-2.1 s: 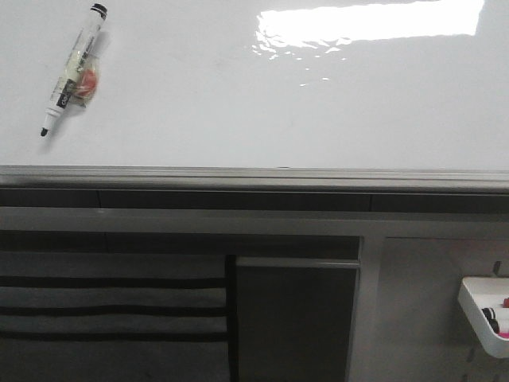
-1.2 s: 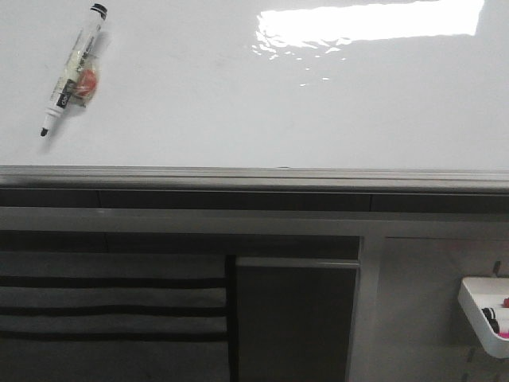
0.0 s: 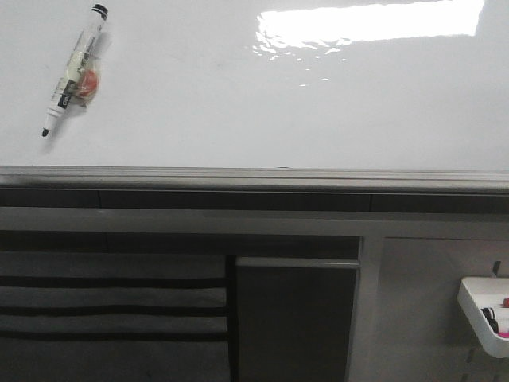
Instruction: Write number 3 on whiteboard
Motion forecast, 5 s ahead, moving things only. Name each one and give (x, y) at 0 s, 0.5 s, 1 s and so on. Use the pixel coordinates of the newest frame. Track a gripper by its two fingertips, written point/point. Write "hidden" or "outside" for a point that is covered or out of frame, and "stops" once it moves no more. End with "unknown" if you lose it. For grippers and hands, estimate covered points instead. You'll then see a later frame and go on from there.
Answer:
black-tipped marker with taped red magnet: (75, 69) (75, 69) (75, 69) (75, 69) (75, 69) (75, 69) (75, 69) (74, 70) (71, 73) (34, 42) (99, 14)
left gripper: outside outside outside outside outside outside (77, 112)/(54, 77) (79, 114)/(56, 85) (74, 111)/(54, 93) outside (52, 81)/(47, 48)

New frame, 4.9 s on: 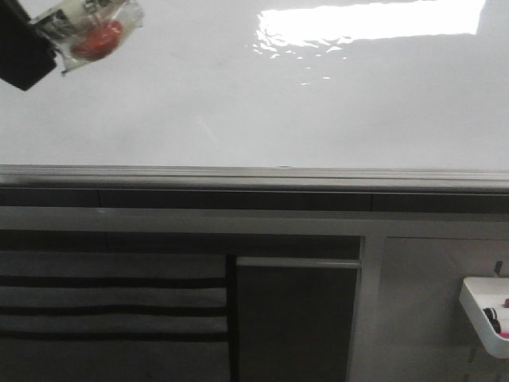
black-tipped marker with taped red magnet: (88, 14) (143, 17) (143, 17) (143, 17) (143, 17) (142, 17) (177, 22) (256, 44) (359, 2) (351, 1) (338, 0)
left gripper: (43, 77)/(37, 46) (89, 94)/(89, 54) (89, 94)/(89, 54) (89, 94)/(89, 54) (89, 94)/(89, 54) (88, 94)/(88, 54) (91, 91)/(96, 50) (91, 90)/(105, 48) (39, 19)/(48, 2) outside outside
right gripper: outside outside (204, 8)/(225, 17) (193, 11)/(217, 19) (191, 11)/(213, 17) (188, 12)/(208, 16) (214, 17)/(234, 21) (278, 35)/(297, 37) outside outside outside

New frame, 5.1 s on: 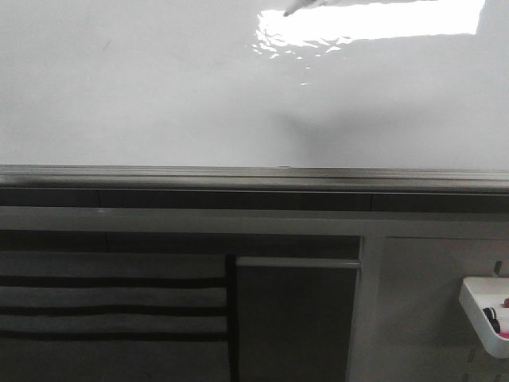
black-tipped marker with taped red magnet: (334, 0) (331, 27) (331, 56) (315, 88) (289, 69) (272, 7) (259, 5) (228, 12) (210, 28) stops
left gripper: outside outside outside outside outside outside outside outside outside (156, 85)/(149, 42) (174, 89)/(165, 55)
right gripper: outside (342, 19)/(359, 21) (334, 49)/(355, 53) (316, 83)/(337, 86) (301, 105)/(321, 107) outside outside outside (225, 27)/(243, 28) stops

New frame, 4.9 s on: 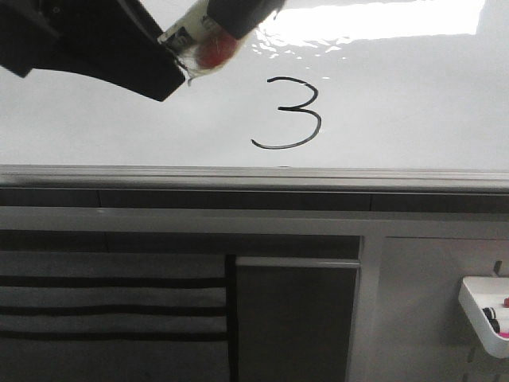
black-tipped marker with taped red magnet: (206, 28) (207, 25) (206, 23) (188, 9) (100, 48) (96, 52) (103, 53) stops
left gripper: (174, 90)/(165, 56) (173, 84)/(165, 54) (173, 84)/(165, 54) (165, 68)/(158, 43) (95, 99)/(98, 54) (97, 103)/(104, 57) (107, 98)/(103, 53) outside outside outside outside

